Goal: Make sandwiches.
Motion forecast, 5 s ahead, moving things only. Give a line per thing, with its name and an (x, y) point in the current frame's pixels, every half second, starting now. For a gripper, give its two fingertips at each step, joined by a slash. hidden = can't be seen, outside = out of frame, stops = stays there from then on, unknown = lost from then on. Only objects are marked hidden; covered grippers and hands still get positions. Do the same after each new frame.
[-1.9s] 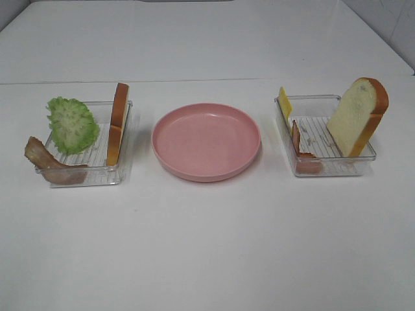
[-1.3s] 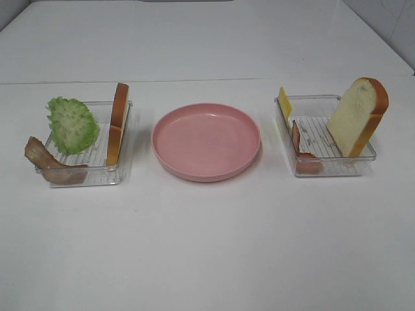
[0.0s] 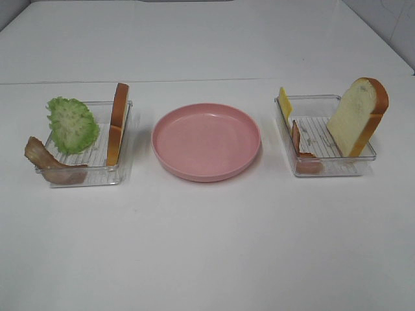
white bread slice: (117, 124) (117, 124) (117, 124) (117, 124) (117, 124) (117, 124) (117, 124) (117, 124) (115, 127) (114, 123) (115, 58)
left gripper: outside outside outside outside outside (72, 60)/(117, 60) (80, 75)/(124, 76) (95, 102)/(137, 106) (104, 115)/(134, 119) (107, 106)/(124, 109) (102, 38)/(121, 42)

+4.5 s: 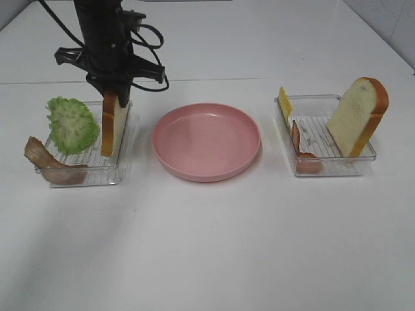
white bread slice: (114, 122) (119, 60) (174, 98) (202, 117) (211, 126) (211, 129) (211, 133) (206, 141) stops
left gripper: (107, 104)/(124, 107) (105, 41)/(124, 45) (155, 85)/(174, 85) (181, 109)/(199, 104) (187, 117)/(208, 111) (183, 117)/(209, 111) (178, 117)/(211, 111) (173, 89)/(208, 86) (141, 40)/(180, 40) (73, 29)/(114, 28) (24, 59)/(67, 56)

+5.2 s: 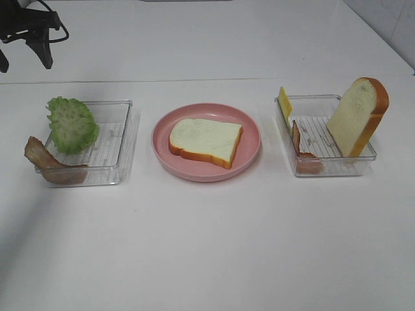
green lettuce leaf: (72, 125) (72, 125) (72, 125) (72, 125) (72, 125) (73, 123) (83, 110) (152, 90) (221, 70) (245, 95) (229, 122)
left gripper: (5, 73)/(49, 69) (19, 105)/(60, 101) (30, 117)/(65, 114) (39, 114)/(61, 113) (50, 113)/(56, 112) (54, 110)/(60, 109) (78, 94)/(83, 92) (145, 76)/(150, 74) (212, 57)/(217, 55) (237, 83)/(242, 81) (216, 108)/(221, 107)

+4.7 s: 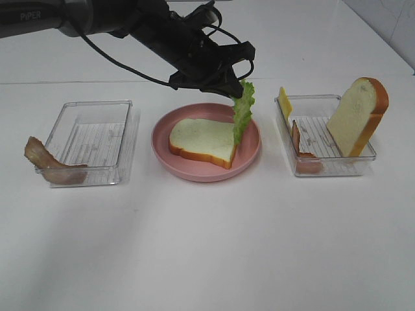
green lettuce leaf: (243, 111) (222, 128) (212, 132) (203, 135) stops
left gripper: (237, 99)/(241, 97) (206, 113)/(210, 112) (185, 107)/(203, 109) (164, 99)/(197, 104) (129, 75)/(167, 85) (98, 71)/(140, 77) (23, 96)/(62, 100) (0, 126)/(39, 127) (19, 146)/(58, 144) (30, 150)/(62, 148) (37, 149)/(56, 149)

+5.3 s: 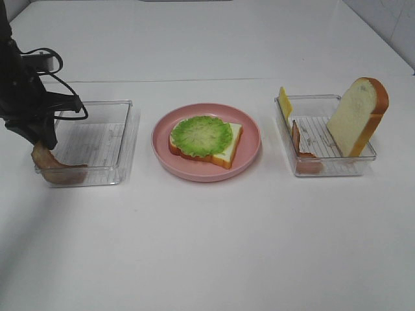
brown bacon strip: (56, 167) (58, 166) (67, 154) (91, 97) (143, 63) (221, 93) (228, 110) (216, 118) (204, 126) (199, 132) (198, 132)
left gripper: (40, 148)/(52, 150) (46, 148)/(51, 149) (59, 131)/(64, 132) (84, 77)/(90, 77) (138, 45)/(143, 43) (217, 76)/(222, 74) (221, 95)/(226, 93) (203, 104)/(208, 102) (184, 110)/(200, 105) (161, 99)/(192, 94) (106, 51)/(148, 53)

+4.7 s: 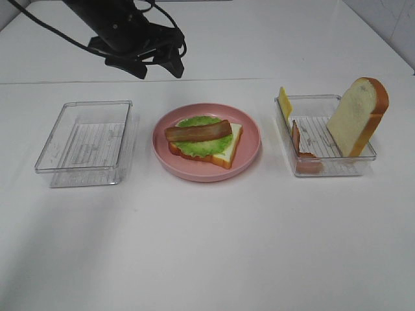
left gripper: (143, 78)/(179, 78) (74, 30)/(119, 34) (0, 36)/(39, 38) outside outside outside outside outside outside outside outside
right gripper: outside outside outside outside outside outside outside (338, 80)/(385, 88) (295, 102)/(334, 107) (277, 120)/(311, 121) (285, 132)/(310, 130)

